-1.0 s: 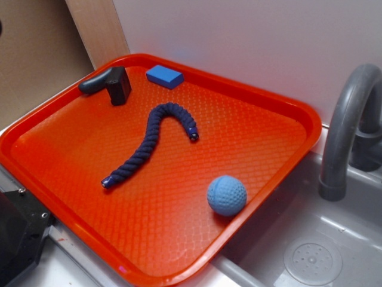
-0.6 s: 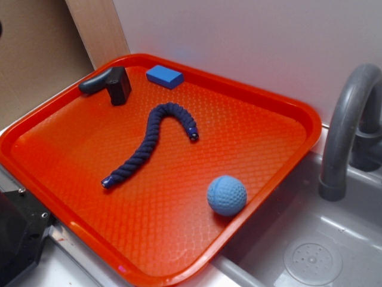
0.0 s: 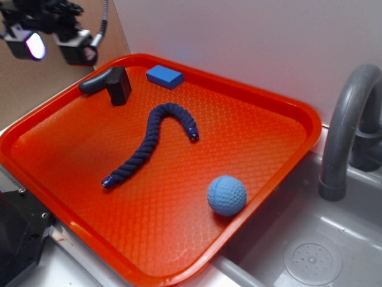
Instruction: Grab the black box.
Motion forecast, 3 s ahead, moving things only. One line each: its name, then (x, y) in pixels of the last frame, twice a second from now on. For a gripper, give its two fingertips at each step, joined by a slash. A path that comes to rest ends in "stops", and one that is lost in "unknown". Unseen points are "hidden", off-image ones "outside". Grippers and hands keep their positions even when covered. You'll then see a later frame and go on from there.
black box: (119, 86) (119, 86) (119, 86) (121, 87) (106, 69) (71, 37) (42, 15)
robot's right gripper: (39, 56)/(79, 60) (72, 80)/(109, 79) (99, 84)/(133, 84) (118, 90)/(144, 94) (108, 75)/(130, 81) (48, 21)/(68, 32) (50, 14)/(69, 25)

